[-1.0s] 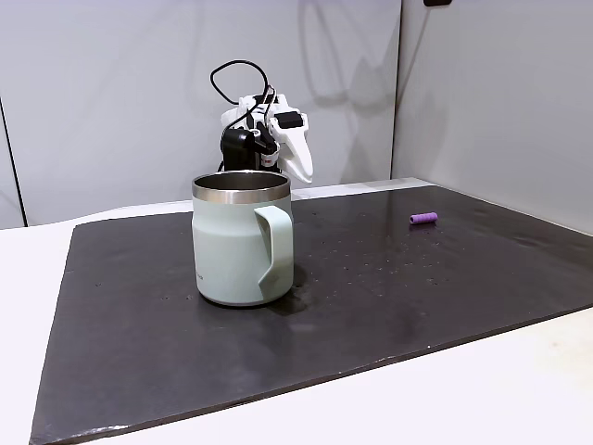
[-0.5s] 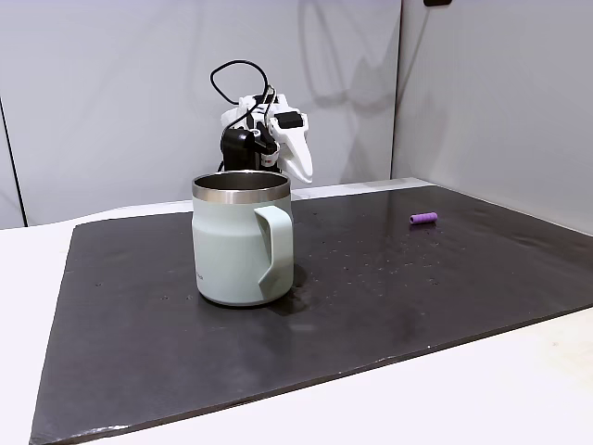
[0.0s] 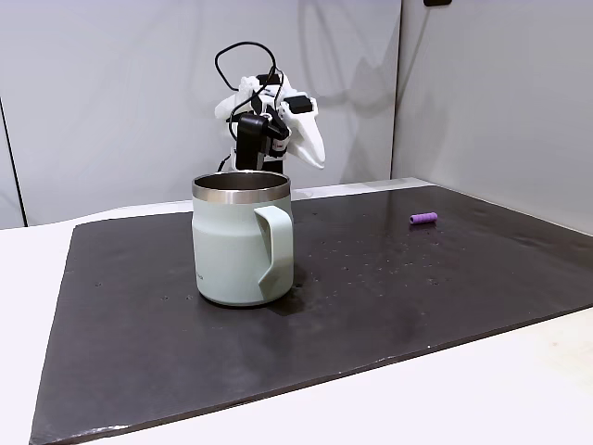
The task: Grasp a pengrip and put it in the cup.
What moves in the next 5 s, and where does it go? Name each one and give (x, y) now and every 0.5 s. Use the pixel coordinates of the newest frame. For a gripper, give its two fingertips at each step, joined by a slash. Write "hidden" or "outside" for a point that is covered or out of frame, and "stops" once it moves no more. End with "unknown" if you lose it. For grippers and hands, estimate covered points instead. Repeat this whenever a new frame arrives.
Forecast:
purple pen grip: (423, 218) (423, 218) (423, 218) (423, 218) (423, 218) (423, 218) (418, 216) (430, 164) (405, 114) (324, 108) (252, 99)
white robot gripper: (322, 162)/(321, 168) (351, 133)/(347, 140) (402, 149)/(383, 155) (424, 185)/(401, 183) (439, 212)/(414, 206) (435, 222)/(413, 215) (422, 219)/(412, 215) (433, 166)/(424, 162) (407, 115)/(399, 113) (323, 110)/(320, 108) (249, 101)/(251, 100)

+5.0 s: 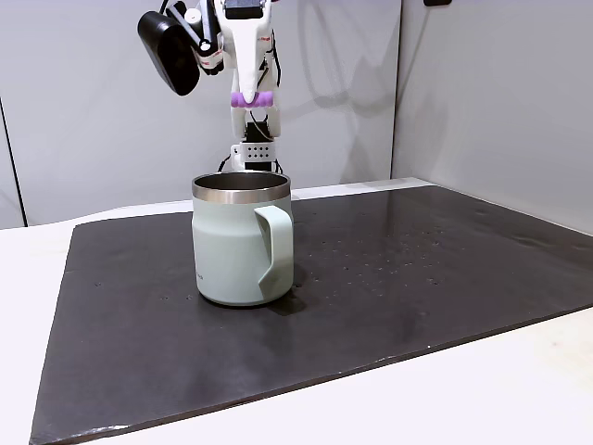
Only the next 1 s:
purple pen grip: (252, 99) (243, 122) hidden
white robot gripper: (249, 101)/(251, 100) (239, 125)/(241, 126) (228, 97)/(237, 134)

